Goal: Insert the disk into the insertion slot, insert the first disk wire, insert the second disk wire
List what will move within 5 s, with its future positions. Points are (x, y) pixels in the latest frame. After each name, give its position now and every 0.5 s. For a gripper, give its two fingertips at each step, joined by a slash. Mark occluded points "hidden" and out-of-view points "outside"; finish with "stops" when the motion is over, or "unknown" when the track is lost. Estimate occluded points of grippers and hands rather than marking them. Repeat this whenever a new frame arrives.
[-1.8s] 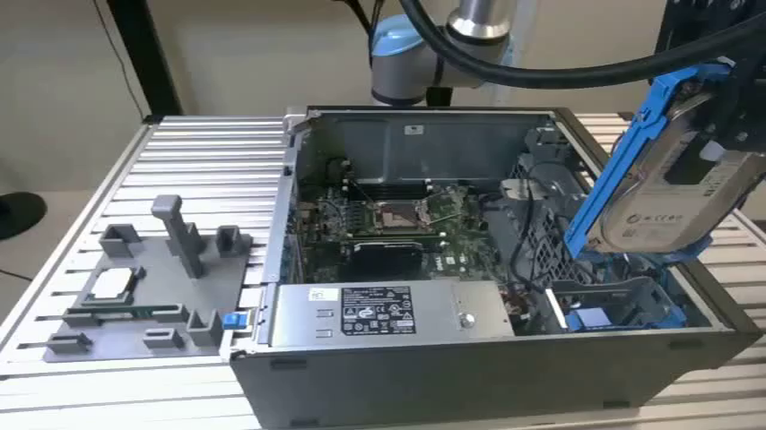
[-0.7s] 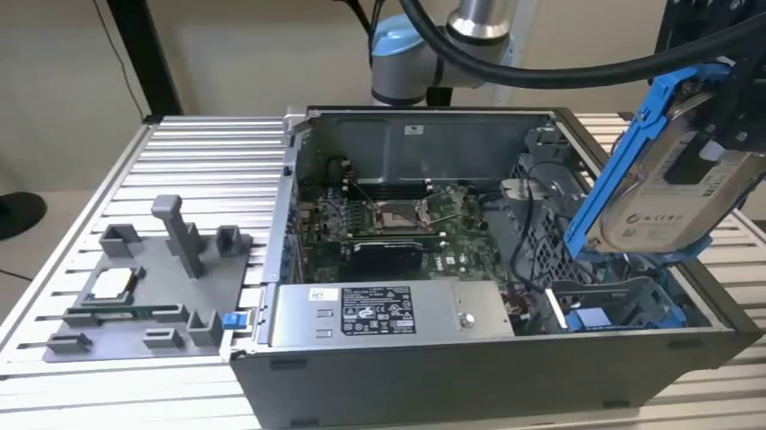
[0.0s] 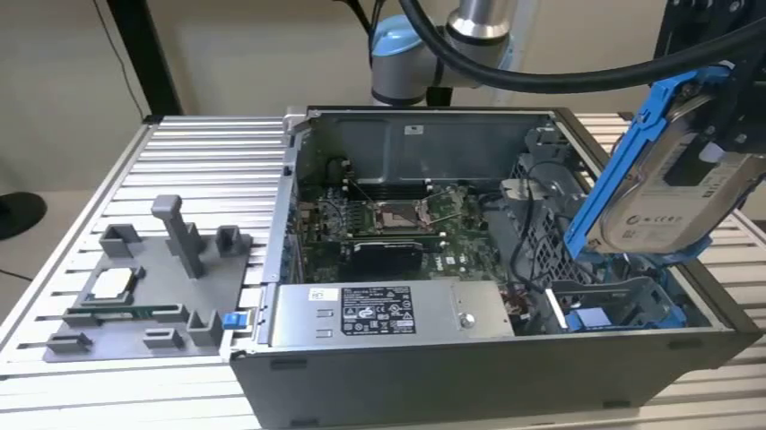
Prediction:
hard disk in blue caddy: (676, 172) (675, 177) (672, 182) (671, 183) (671, 183) (670, 184) (668, 186) (665, 190) (661, 196) (658, 204) (659, 208)
gripper: (667, 169)/(667, 169) (666, 173)/(666, 173) (663, 179)/(663, 179) (663, 179)/(663, 179) (662, 179)/(662, 179) (661, 178)/(661, 178) (660, 181)/(660, 181) (657, 185)/(657, 185) (652, 192)/(652, 192) (649, 200)/(649, 200) (653, 204)/(653, 204)

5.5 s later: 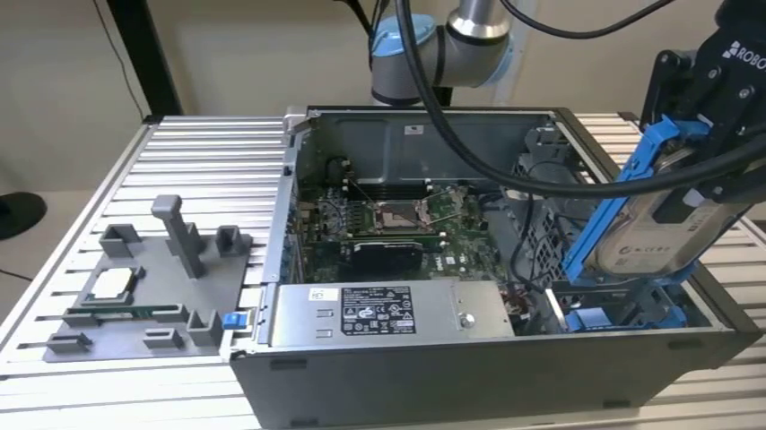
hard disk in blue caddy: (662, 211) (662, 212) (662, 212) (660, 215) (659, 217) (657, 220) (654, 224) (651, 229) (648, 234) (646, 238) (644, 242)
gripper: (656, 205)/(656, 205) (656, 206)/(656, 206) (655, 207)/(655, 207) (654, 210)/(654, 210) (652, 213)/(652, 213) (650, 215)/(650, 215) (649, 218)/(649, 218) (646, 223)/(646, 223) (644, 228)/(644, 228) (643, 233)/(643, 233) (641, 238)/(641, 238)

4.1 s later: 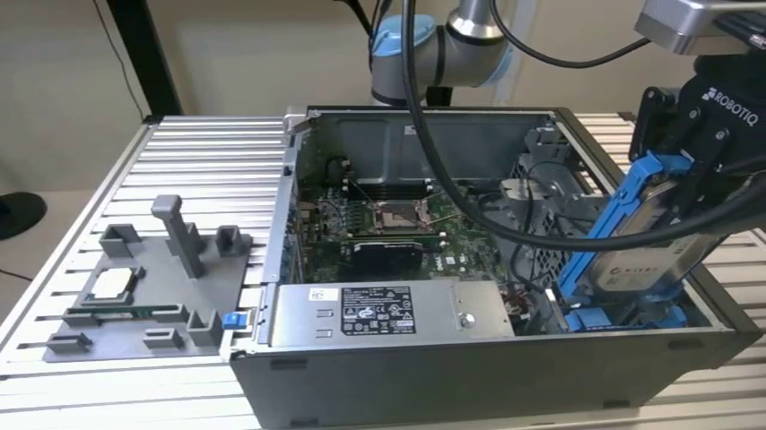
hard disk in blue caddy: (647, 235) (646, 239) (644, 243) (642, 247) (639, 252) (635, 257) (630, 263) (627, 266) (627, 266) (618, 279) (607, 294)
gripper: (644, 229)/(644, 229) (643, 234)/(643, 234) (641, 239)/(641, 239) (638, 240)/(638, 240) (634, 243)/(634, 243) (628, 249)/(628, 249) (624, 255)/(624, 255) (622, 258)/(622, 258) (622, 258)/(622, 258) (615, 242)/(636, 270) (605, 215)/(658, 289)

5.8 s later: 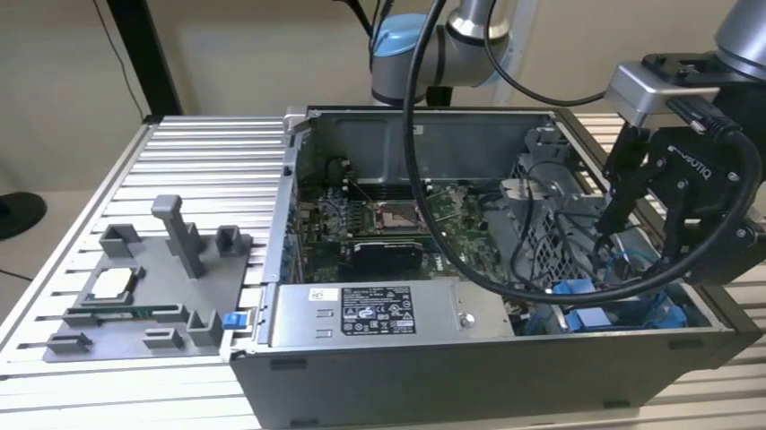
gripper: (605, 215)/(658, 289) (608, 209)/(663, 283) (610, 201)/(665, 273) (610, 197)/(665, 269) (604, 195)/(656, 264) (599, 193)/(648, 260) (595, 193)/(642, 259) (596, 193)/(644, 258) (597, 192)/(645, 258) (600, 188)/(649, 254) (602, 188)/(652, 253)

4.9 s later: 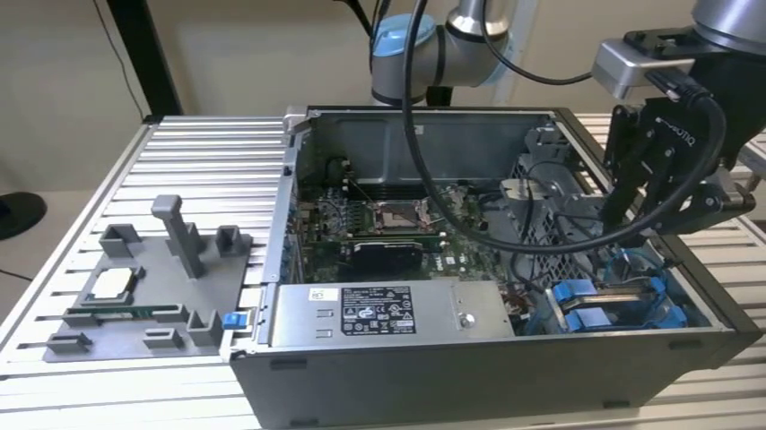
gripper: (602, 188)/(652, 253) (599, 187)/(648, 253) (595, 186)/(643, 251) (598, 185)/(647, 250) (601, 185)/(650, 249) (602, 184)/(651, 249) (608, 199)/(639, 239) (618, 223)/(618, 223) (618, 225)/(618, 225) (624, 234)/(624, 234) (634, 248)/(634, 248)

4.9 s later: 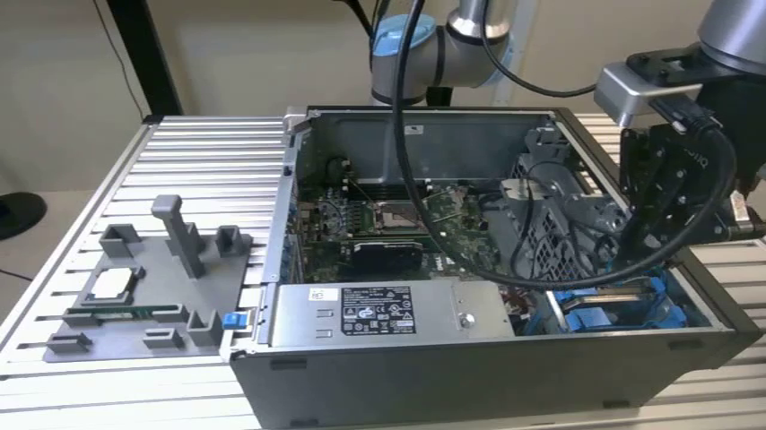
gripper: (632, 245)/(632, 245) (642, 258)/(642, 258) (648, 269)/(648, 269) (650, 270)/(650, 270) (654, 268)/(654, 268) (656, 268)/(656, 268) (656, 268)/(656, 268) (656, 268)/(656, 268) (655, 266)/(655, 266) stops

